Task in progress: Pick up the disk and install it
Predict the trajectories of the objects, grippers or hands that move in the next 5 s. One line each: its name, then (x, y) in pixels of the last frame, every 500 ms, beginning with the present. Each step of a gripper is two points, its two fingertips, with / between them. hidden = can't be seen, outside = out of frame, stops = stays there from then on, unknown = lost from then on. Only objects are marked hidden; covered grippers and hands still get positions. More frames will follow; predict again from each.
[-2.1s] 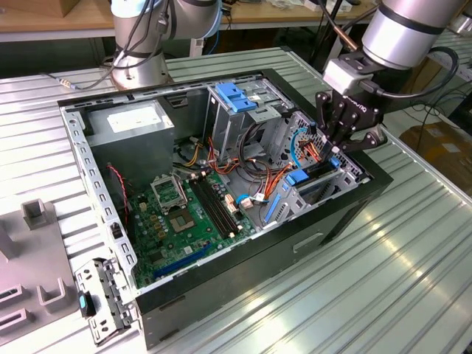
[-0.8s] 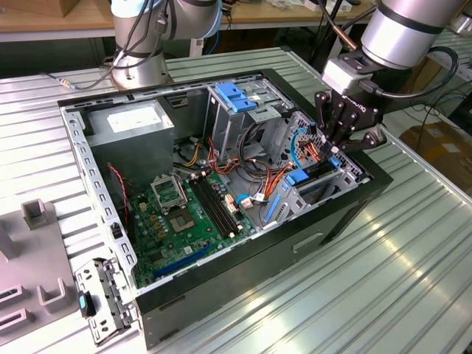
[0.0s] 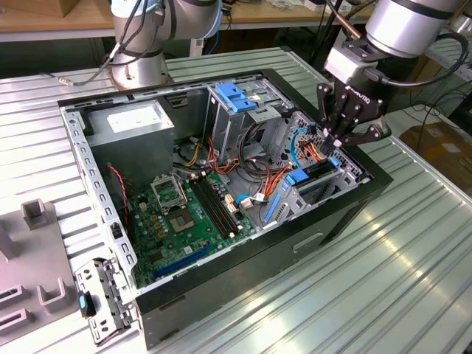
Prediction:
gripper: (328, 150)/(328, 150) (331, 145)/(331, 145) (326, 146)/(326, 147) (327, 140)/(327, 140) (326, 132)/(326, 132) (316, 120)/(317, 120) (314, 118)/(315, 118) (313, 117)/(313, 117) (312, 120)/(312, 120) (313, 122)/(319, 126) (314, 122)/(321, 125)

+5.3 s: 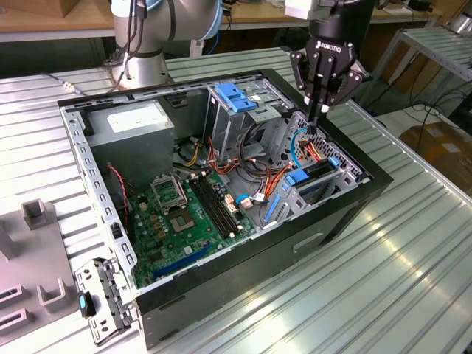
gripper: (313, 120)/(320, 124) (311, 116)/(317, 119) (309, 116)/(316, 119) (308, 119)/(318, 122) (307, 120)/(320, 125) (308, 123)/(322, 127) (309, 126)/(322, 130) (306, 126)/(319, 130) (316, 129)/(317, 129) stops

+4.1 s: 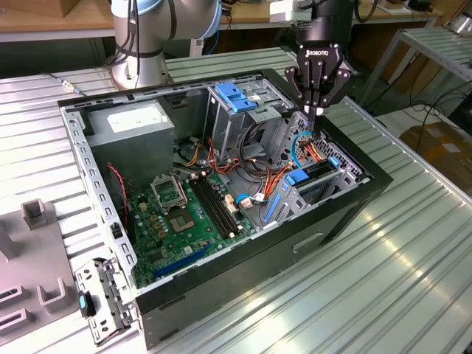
gripper: (317, 129)/(317, 129) (316, 129)/(319, 130) (316, 131)/(320, 131) (315, 131)/(325, 133) (316, 134)/(323, 135) (317, 135)/(320, 136) (313, 136)/(316, 137) (307, 135)/(309, 136) (305, 140)/(308, 142) (308, 145)/(311, 147) (309, 148)/(312, 150)

